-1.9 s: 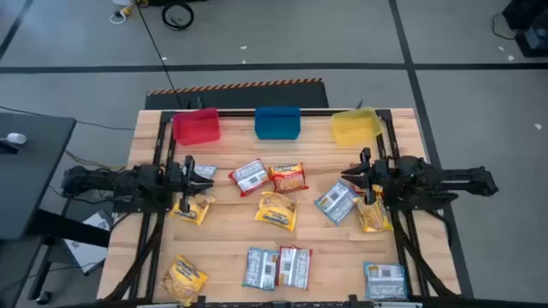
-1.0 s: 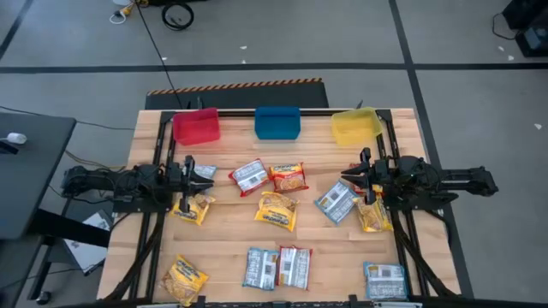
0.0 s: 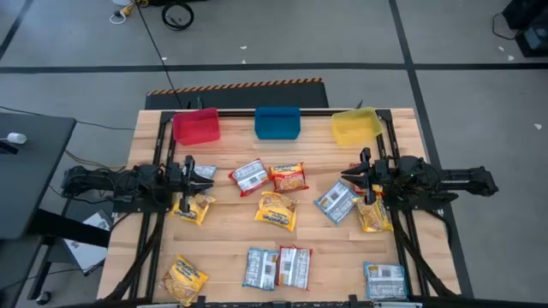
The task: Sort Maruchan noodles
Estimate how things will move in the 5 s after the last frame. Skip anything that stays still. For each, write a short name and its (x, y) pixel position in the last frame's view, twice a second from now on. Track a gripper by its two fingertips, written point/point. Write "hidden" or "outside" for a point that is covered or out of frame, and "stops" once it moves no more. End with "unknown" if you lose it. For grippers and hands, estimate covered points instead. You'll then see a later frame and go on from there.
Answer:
blue noodle packet: (337, 202) (337, 202) (337, 202) (337, 202) (337, 202) (337, 202) (337, 202) (337, 191) (339, 171) (342, 134) (343, 127)
robot's right gripper: (341, 176)/(340, 172) (341, 176)/(340, 172) (347, 172)/(346, 169) (333, 188)/(333, 185) (323, 232)/(323, 228) (353, 226)/(352, 219) (345, 217)/(343, 209) (343, 200)/(343, 200) (349, 173)/(349, 173) (349, 132)/(350, 132) (354, 114)/(354, 114)

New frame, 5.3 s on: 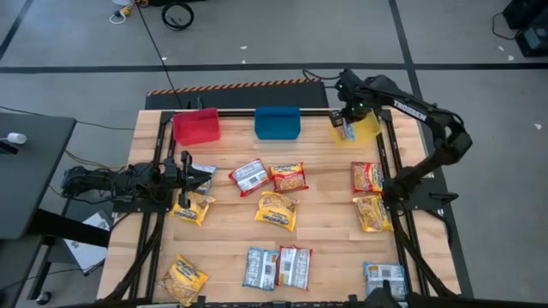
blue noodle packet: (344, 127) (341, 125) (340, 124) (344, 125) (346, 124) (341, 124) (342, 124) (352, 123) (364, 122) stops
yellow plastic bin: (355, 126) (349, 126) (346, 127) (346, 127) (345, 127) (343, 126) (342, 126) (343, 125) (346, 126) (350, 127) (351, 127)
robot's right gripper: (348, 121)/(348, 121) (346, 120)/(347, 120) (338, 126)/(345, 123) (346, 120)/(357, 115) (353, 126)/(361, 122) (342, 128)/(349, 125) (339, 128)/(341, 127) (360, 117)/(360, 117) (368, 120)/(368, 120) (369, 121)/(370, 120) (360, 124)/(367, 119)

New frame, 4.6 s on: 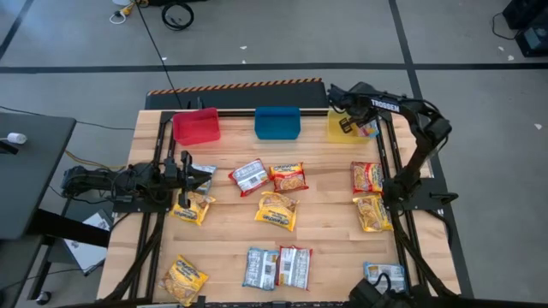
blue noodle packet: (385, 281) (385, 281) (385, 281) (385, 281) (351, 261) (330, 249) (330, 245) (334, 230) (327, 209) (323, 200) (323, 200)
robot's right gripper: (368, 121)/(370, 120) (352, 131)/(359, 125) (343, 237)/(349, 230) (392, 303)/(397, 294) (351, 271)/(354, 261) (332, 269)/(332, 258) (330, 268)/(327, 260) (331, 242)/(331, 240) (332, 206)/(332, 206) (335, 167)/(335, 166) (330, 222)/(328, 214)

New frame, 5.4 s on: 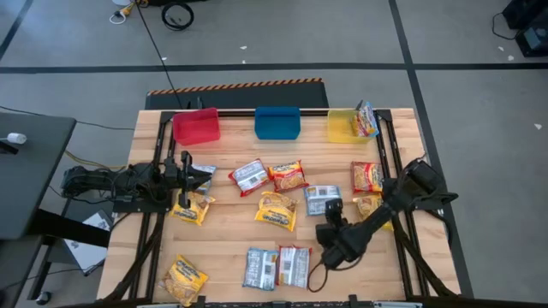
blue noodle packet: (323, 200) (324, 198) (326, 195) (329, 184) (334, 159) (339, 134) (341, 121) (340, 124) (337, 123) (335, 122) (332, 121)
robot's right gripper: (328, 218)/(326, 209) (327, 219)/(326, 209) (327, 207)/(327, 201) (331, 178)/(331, 178) (340, 131)/(340, 131) (338, 121)/(338, 121) (343, 119)/(343, 119) (339, 124)/(339, 124) (335, 124)/(335, 124) (330, 115)/(334, 116) (310, 131)/(314, 127)

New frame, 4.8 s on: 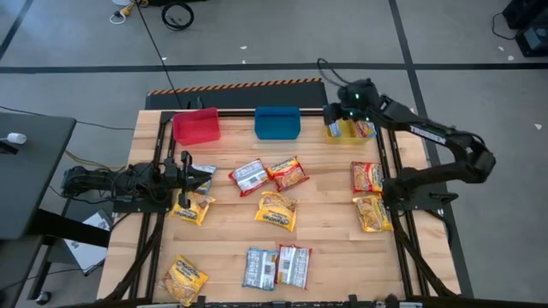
blue noodle packet: (260, 269) (260, 269) (260, 269) (260, 269) (258, 264) (254, 267) (288, 258) (311, 251) (313, 250) (317, 245) (325, 234)
robot's right gripper: (322, 109)/(327, 107) (291, 188)/(293, 181) (275, 251)/(273, 244) (276, 277)/(268, 269) (271, 271)/(266, 265) (261, 267)/(261, 267) (296, 259)/(296, 259) (326, 260)/(323, 254) (300, 233)/(300, 221) (292, 252)/(296, 244) (339, 257)/(345, 248)

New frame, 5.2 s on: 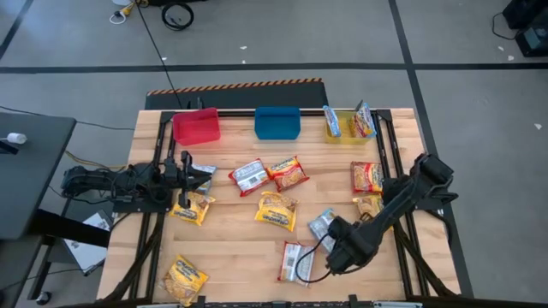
blue noodle packet: (328, 229) (329, 228) (337, 216) (337, 198) (340, 172) (354, 123) (352, 114) (343, 115) stops
robot's right gripper: (347, 243)/(354, 235) (322, 248)/(324, 238) (331, 231)/(333, 225) (334, 217)/(334, 217) (341, 170)/(341, 170) (364, 121)/(364, 121) (353, 110)/(353, 110) (348, 116)/(348, 116) (346, 116)/(346, 116) (347, 119)/(347, 119) (352, 117)/(352, 117)

